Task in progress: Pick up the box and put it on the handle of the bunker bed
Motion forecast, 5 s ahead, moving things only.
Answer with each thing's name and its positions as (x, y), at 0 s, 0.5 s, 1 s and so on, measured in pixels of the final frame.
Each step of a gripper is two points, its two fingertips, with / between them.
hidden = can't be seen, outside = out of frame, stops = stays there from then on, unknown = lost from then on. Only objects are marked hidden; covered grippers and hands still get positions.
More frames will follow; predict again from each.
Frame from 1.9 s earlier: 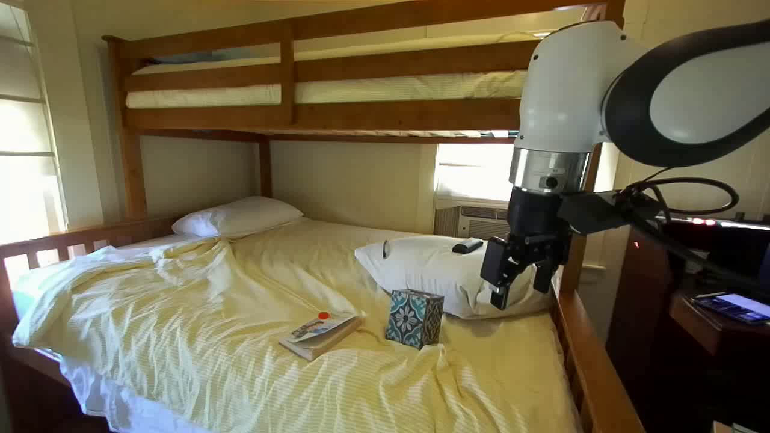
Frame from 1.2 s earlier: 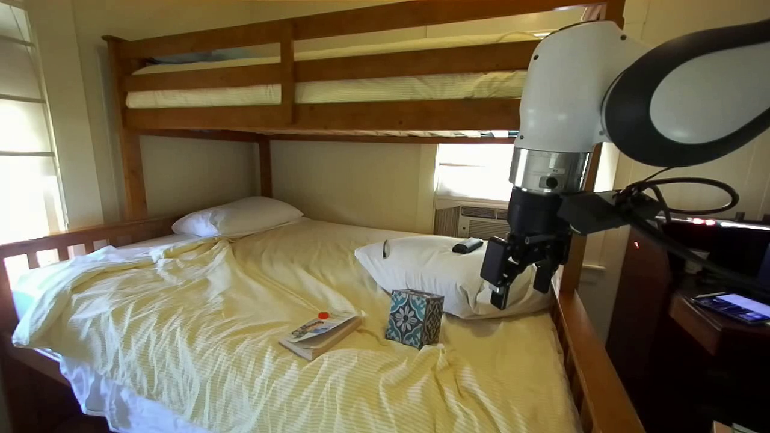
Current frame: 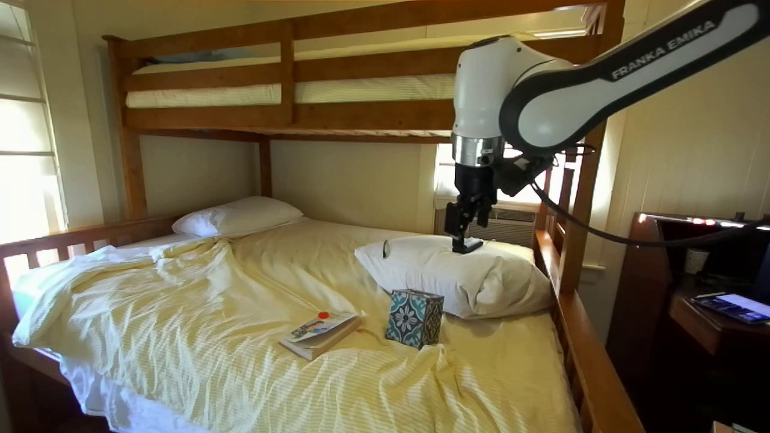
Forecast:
teal patterned tissue box: (414, 318) (414, 318) (414, 318) (414, 318) (414, 318) (414, 318) (414, 318) (414, 318) (415, 314) (430, 301) (456, 295)
gripper: (482, 225)/(459, 245) (451, 240)/(428, 257) (450, 242)/(426, 258) (433, 265)/(410, 281) (423, 276)/(400, 288) (419, 287)/(399, 297) (419, 289)/(400, 299) (423, 299)/(406, 309) (416, 304)/(408, 309) (410, 287)/(409, 288) (446, 292)/(445, 293)

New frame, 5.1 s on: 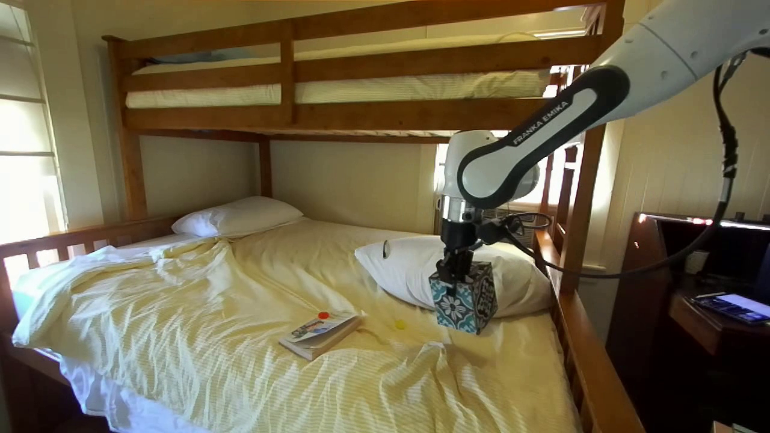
teal patterned tissue box: (463, 297) (508, 312) (544, 298) (574, 274) (579, 276) (583, 279) (581, 278) (575, 277) (576, 279) (580, 281) (585, 280)
gripper: (453, 294)/(452, 295) (492, 307)/(490, 308) (526, 288)/(524, 289) (552, 260)/(549, 260) (553, 253)/(550, 253) (560, 258)/(557, 257) (558, 261)/(556, 260) (555, 257)/(552, 257) (554, 260)/(551, 260) (558, 262)/(555, 261) (562, 263)/(560, 262)

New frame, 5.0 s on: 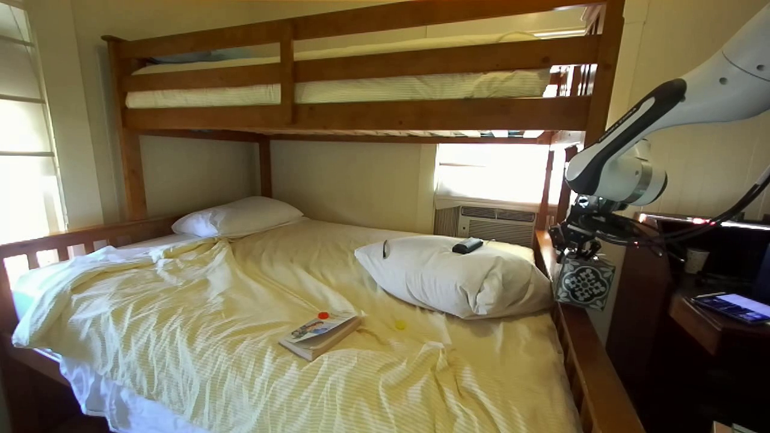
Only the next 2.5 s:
teal patterned tissue box: (585, 280) (581, 279) (575, 279) (569, 280) stops
gripper: (562, 263)/(560, 262) (559, 261)/(557, 260) (556, 262)/(554, 261) (561, 262)/(548, 258) (571, 261)/(542, 252) (569, 240)/(539, 229)

